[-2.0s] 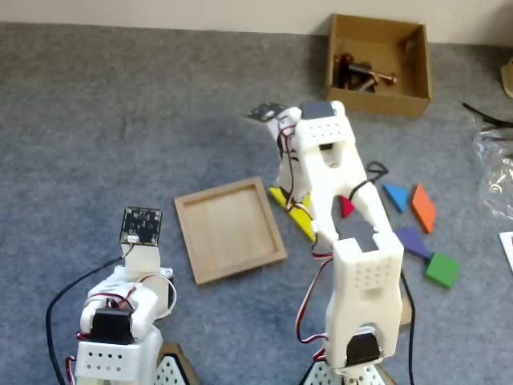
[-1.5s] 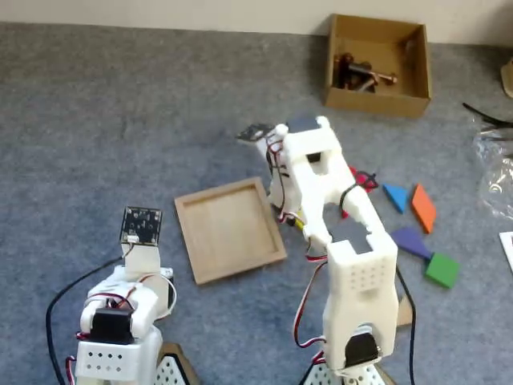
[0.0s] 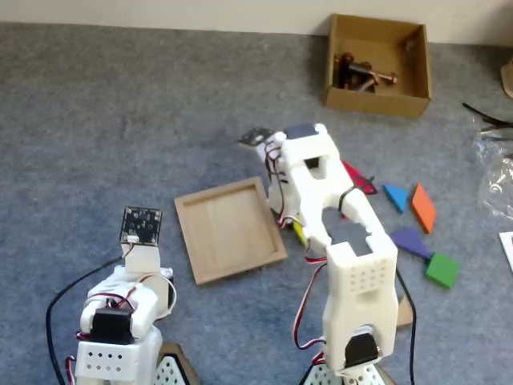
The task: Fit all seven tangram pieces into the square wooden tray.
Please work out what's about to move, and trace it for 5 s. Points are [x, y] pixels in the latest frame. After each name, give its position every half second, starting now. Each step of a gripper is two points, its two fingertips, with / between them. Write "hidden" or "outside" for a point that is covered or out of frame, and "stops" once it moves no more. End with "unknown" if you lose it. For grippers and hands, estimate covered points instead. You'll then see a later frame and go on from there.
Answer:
large yellow triangle: [301, 211] [300, 211] [299, 211] [298, 212] [297, 213] [305, 210] [315, 206] [322, 203] stops
right gripper: [290, 225]/[320, 205] [288, 223]/[320, 207] [286, 222]/[320, 209] [284, 220]/[322, 211] [283, 217]/[323, 213] [287, 215]/[327, 210] [290, 214]/[329, 206] [301, 213]/[331, 202] [325, 211]/[337, 205] [340, 216]/[349, 211] [341, 227]/[349, 222]

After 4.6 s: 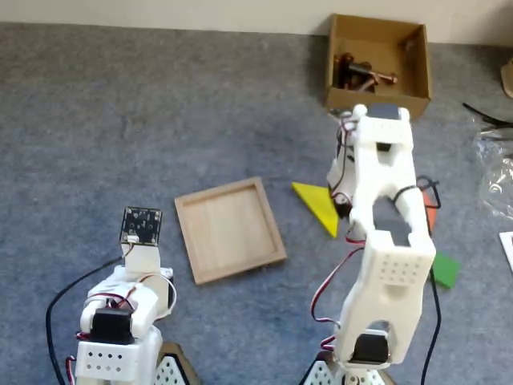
right gripper: [343, 217]/[351, 213] [341, 229]/[349, 225] [323, 229]/[331, 224] [306, 227]/[316, 223] [304, 214]/[327, 212] [303, 206]/[335, 205] [299, 206]/[336, 204] [297, 209]/[336, 206] [299, 209]/[337, 207] [300, 211]/[337, 208] [301, 213]/[337, 209]

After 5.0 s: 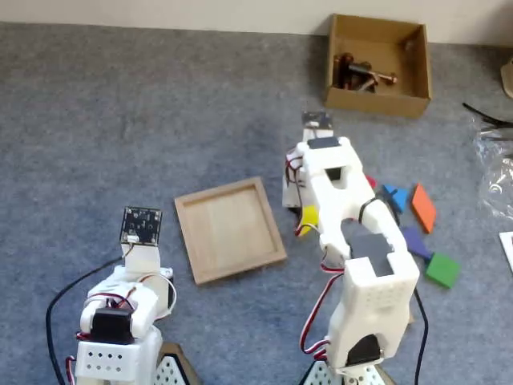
large yellow triangle: [313, 203] [313, 203] [312, 203] [311, 203] [311, 203] [309, 203] [307, 203] [305, 203] [305, 204] [303, 211] [300, 210]
right gripper: [301, 213]/[337, 209] [300, 213]/[335, 209] [299, 213]/[334, 209] [298, 213]/[333, 209] [298, 213]/[331, 209] [297, 213]/[329, 209] [295, 212]/[328, 209] [293, 212]/[326, 209] [293, 213]/[326, 210] [291, 219]/[324, 215] [287, 216]/[318, 211]

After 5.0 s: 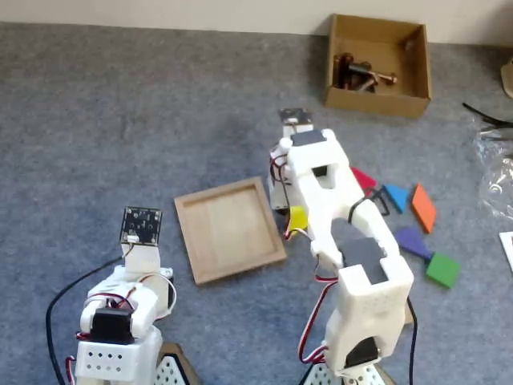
right gripper: [287, 216]/[318, 211] [287, 216]/[318, 211] [287, 217]/[305, 212] [294, 217]/[305, 214] [289, 217]/[318, 213] [284, 221]/[321, 217] [284, 225]/[321, 221] [285, 225]/[321, 219] stops

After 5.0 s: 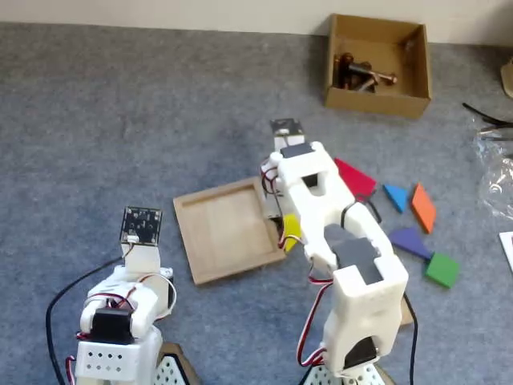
large yellow triangle: [297, 220] [302, 218] [305, 222] [304, 225] [304, 225] [304, 225] [305, 227] stops
right gripper: [282, 225]/[318, 217] [289, 223]/[324, 217] [292, 226]/[325, 220] [289, 222]/[325, 217] [289, 221]/[327, 217] [290, 223]/[328, 219] [292, 227]/[329, 223] [294, 230]/[331, 226] [294, 230]/[331, 227] [295, 233]/[331, 229] [295, 231]/[329, 225]

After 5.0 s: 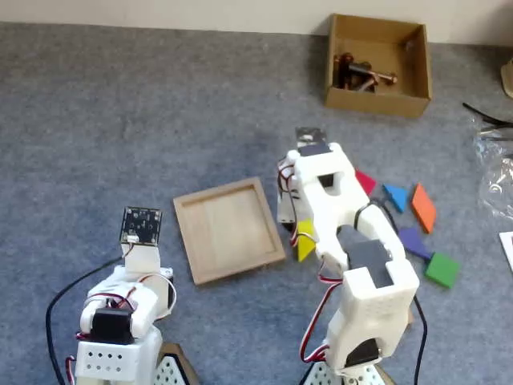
right gripper: [295, 231]/[329, 225] [295, 231]/[329, 222] [293, 233]/[325, 220] [294, 232]/[324, 215] [295, 231]/[323, 211] [295, 234]/[322, 212] [294, 238]/[322, 215] [293, 239]/[320, 216] [291, 239]/[319, 217] stops

